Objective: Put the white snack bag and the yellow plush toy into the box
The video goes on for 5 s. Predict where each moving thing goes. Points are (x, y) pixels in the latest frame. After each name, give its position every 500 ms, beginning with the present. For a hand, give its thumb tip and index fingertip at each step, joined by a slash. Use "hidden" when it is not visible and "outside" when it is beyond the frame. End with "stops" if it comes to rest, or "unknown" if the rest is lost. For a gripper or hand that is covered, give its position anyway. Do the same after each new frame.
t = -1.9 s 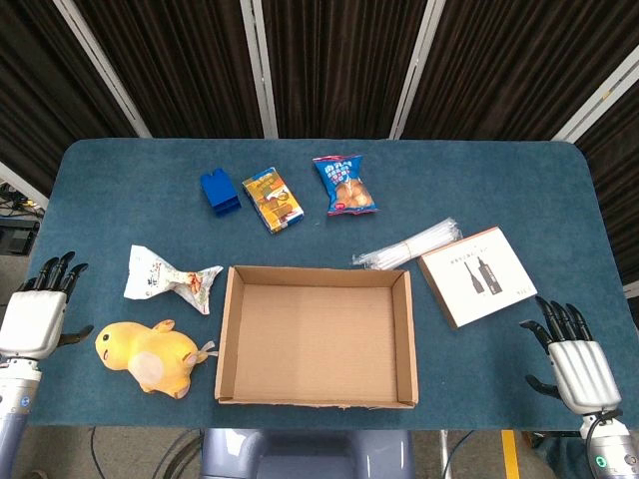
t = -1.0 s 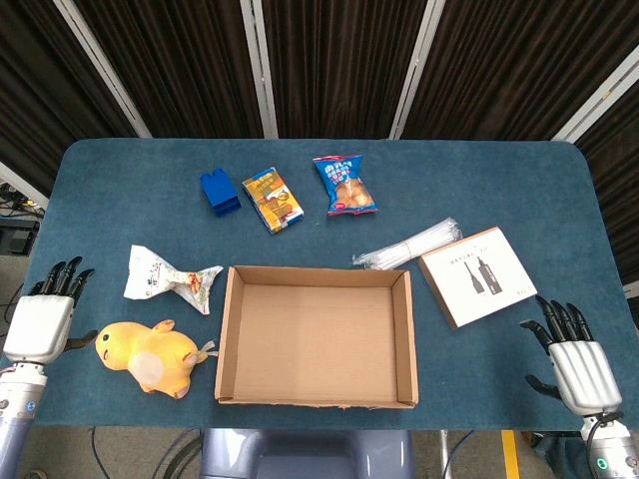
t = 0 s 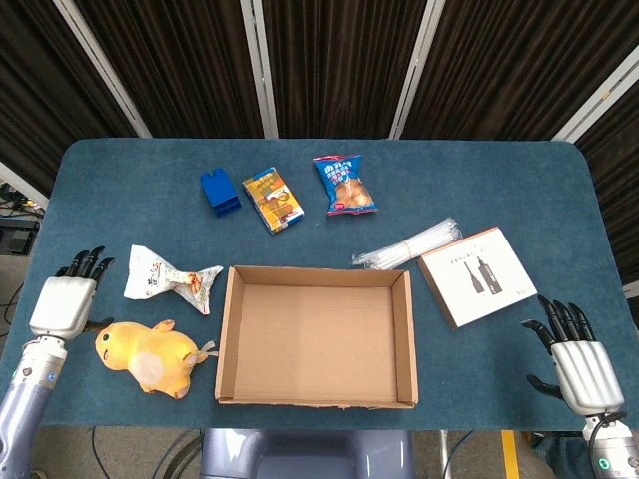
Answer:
white snack bag: (170, 279) (170, 279) (174, 282) (177, 281) (166, 272) (204, 293) (235, 304) (256, 319) (268, 325) stops
left robot hand: (112, 320)/(114, 259) (146, 311)/(151, 251) (174, 303)/(180, 256) (180, 296)/(182, 266) (167, 287)/(165, 258) (203, 308)/(206, 276) (230, 316)/(239, 275) (233, 326)/(251, 273) (208, 346)/(229, 290) (170, 361)/(190, 305) (175, 364)/(196, 327)

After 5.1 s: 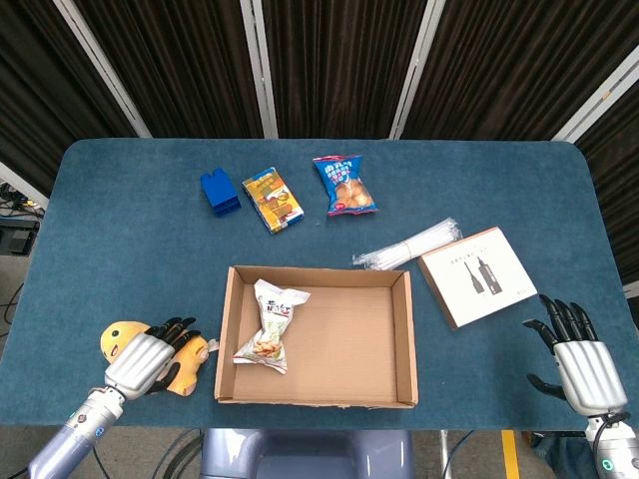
yellow plush toy: (157, 355) (153, 356) (151, 357) (152, 357) (154, 356) (157, 349) (162, 332) (199, 308) (249, 306) (294, 321) (362, 315)
left robot hand: (179, 364)/(200, 332) (169, 373)/(190, 332) (155, 390)/(178, 334) (144, 389)/(165, 328) (147, 381)/(163, 322) (147, 370)/(157, 320) (151, 355)/(157, 304) (188, 333)/(195, 279) (236, 328)/(246, 276) (245, 329)/(262, 265) (199, 328)/(214, 263)

